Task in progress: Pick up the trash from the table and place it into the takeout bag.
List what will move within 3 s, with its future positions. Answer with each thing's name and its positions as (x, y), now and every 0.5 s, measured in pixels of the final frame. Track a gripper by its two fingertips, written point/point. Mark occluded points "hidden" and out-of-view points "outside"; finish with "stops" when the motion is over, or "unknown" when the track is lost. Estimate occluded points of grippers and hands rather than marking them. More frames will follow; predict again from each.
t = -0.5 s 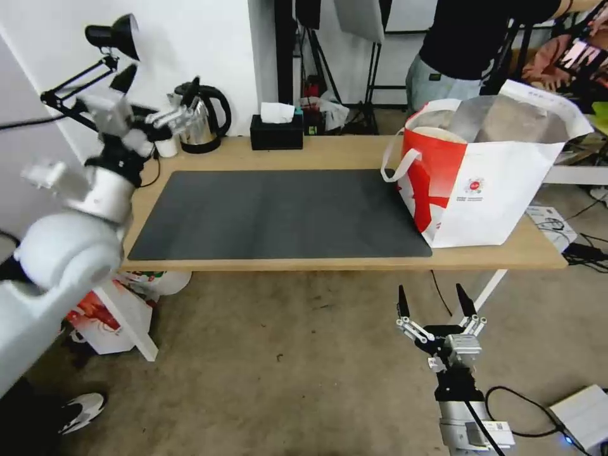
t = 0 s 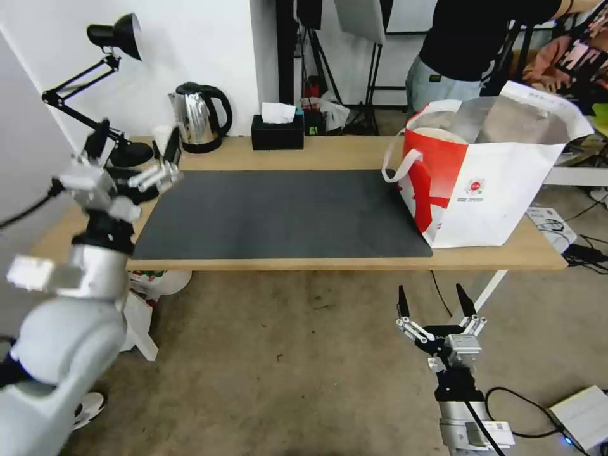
robot's left gripper: (109, 129)/(176, 137) (132, 222)/(190, 218) (163, 271)/(216, 263) (167, 286)/(218, 278) (168, 299)/(219, 292) (176, 299)/(225, 295) (173, 293)/(223, 290)

